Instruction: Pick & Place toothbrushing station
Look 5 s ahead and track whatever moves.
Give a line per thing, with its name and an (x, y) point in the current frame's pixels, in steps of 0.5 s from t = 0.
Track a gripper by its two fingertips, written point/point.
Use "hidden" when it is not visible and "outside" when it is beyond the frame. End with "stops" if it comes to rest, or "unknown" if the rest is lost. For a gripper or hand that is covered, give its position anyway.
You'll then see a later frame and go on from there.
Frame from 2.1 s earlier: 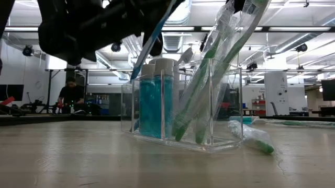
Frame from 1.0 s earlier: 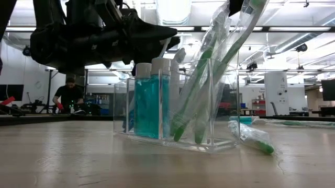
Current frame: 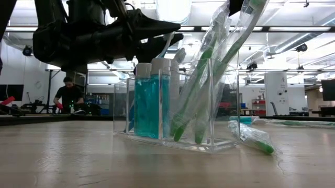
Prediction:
robot's left gripper: (177, 32)/(175, 24) (177, 34)/(175, 24) (177, 36)/(173, 19) (178, 33)/(174, 19) (177, 21)/(176, 11) (166, 21)/(165, 13) (147, 33)/(147, 26) (139, 17)/(138, 10) (127, 22)/(123, 9) (117, 17)/(109, 5) (109, 49)/(103, 38)
robot's right gripper: (225, 15)/(226, 17) (225, 15)/(226, 17) (225, 15)/(226, 17) (225, 15)/(226, 17) (233, 28)/(234, 30) (248, 63)/(250, 64) (257, 78)/(259, 79) (258, 87)/(260, 87) (259, 86)/(260, 87) (257, 85)/(258, 86) (239, 64)/(240, 67)

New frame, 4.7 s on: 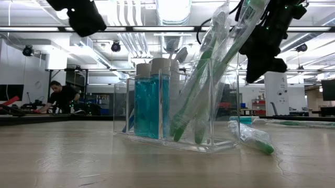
robot's left gripper: (107, 24)/(99, 11) (121, 55)/(121, 49) (125, 10)/(125, 3) (107, 4)/outside (98, 30)/(95, 21) (95, 43)/(92, 35) stops
robot's right gripper: (247, 80)/(249, 81) (227, 37)/(228, 40) (199, 29)/(200, 32) (193, 24)/(194, 27) (193, 23)/(195, 26) (194, 23)/(195, 26) (192, 25)/(194, 28) (195, 38)/(197, 41) (199, 35)/(206, 45) (193, 28)/(201, 43) (195, 19)/(202, 37)

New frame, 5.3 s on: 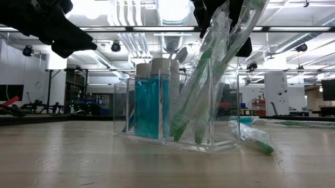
blue and white toothbrush: (151, 87) (151, 87) (151, 87) (151, 87) (151, 87) (151, 87) (150, 87) (147, 89) (143, 92) (141, 93) (140, 94)
robot's right gripper: (204, 33)/(211, 51) (199, 37)/(205, 57) (192, 35)/(197, 56) (191, 38)/(195, 61) (185, 48)/(191, 69) (184, 60)/(191, 81) (180, 62)/(188, 85) (180, 66)/(189, 89) (183, 73)/(193, 95) (188, 80)/(198, 100) (185, 75)/(195, 94)

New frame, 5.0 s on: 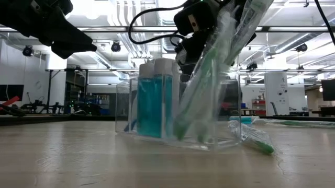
blue and white toothbrush: (140, 94) (138, 95) (140, 95) (142, 95) (147, 95) (155, 95) (157, 95) (152, 96) stops
clear acrylic organizer with toiletries: (178, 107) (179, 107) (182, 107) (186, 107) (189, 106) (194, 102) (197, 103) (195, 108) stops
plastic-wrapped green toothbrush: (252, 137) (252, 137) (255, 137) (270, 137) (286, 137) (291, 136) (293, 136) stops
robot's right gripper: (185, 75)/(195, 94) (190, 73)/(198, 89) (196, 78)/(204, 93) (204, 85)/(212, 97) (202, 83)/(211, 95) (213, 87)/(221, 97) (208, 78)/(216, 89) (207, 72)/(215, 82) (218, 45)/(225, 53) (223, 12)/(227, 27) outside/(223, 17)

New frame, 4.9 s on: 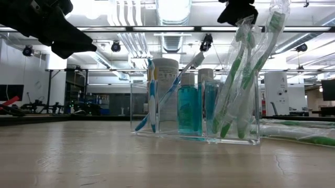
blue and white toothbrush: (152, 96) (152, 96) (152, 96) (152, 96) (152, 96) (153, 96) (158, 97) (160, 97) (162, 97) stops
plastic-wrapped green toothbrush: (295, 134) (295, 134) (295, 134) (295, 134) (295, 134) (295, 134) (295, 133) (290, 132) (288, 131) stops
robot's right gripper: outside/(222, 18) outside/(202, 16) (190, 7)/(187, 29) (202, 42)/(186, 49) (221, 53)/(196, 52) (231, 69)/(207, 68) (228, 77)/(208, 76) (225, 83)/(209, 82) (227, 88)/(214, 85) (197, 19)/(189, 23) outside/(224, 5)

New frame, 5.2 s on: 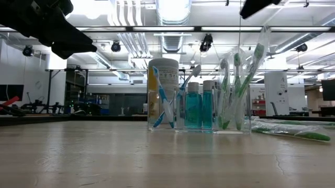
robot's right gripper: (242, 16)/(244, 19) (253, 30)/(261, 33) (244, 53)/(253, 54) (242, 69)/(251, 70) (251, 91)/(260, 91) (256, 104)/(262, 103) (258, 115)/(262, 113) (255, 115)/(258, 115) (255, 125)/(258, 124) (254, 121)/(256, 120) (253, 121)/(258, 120)

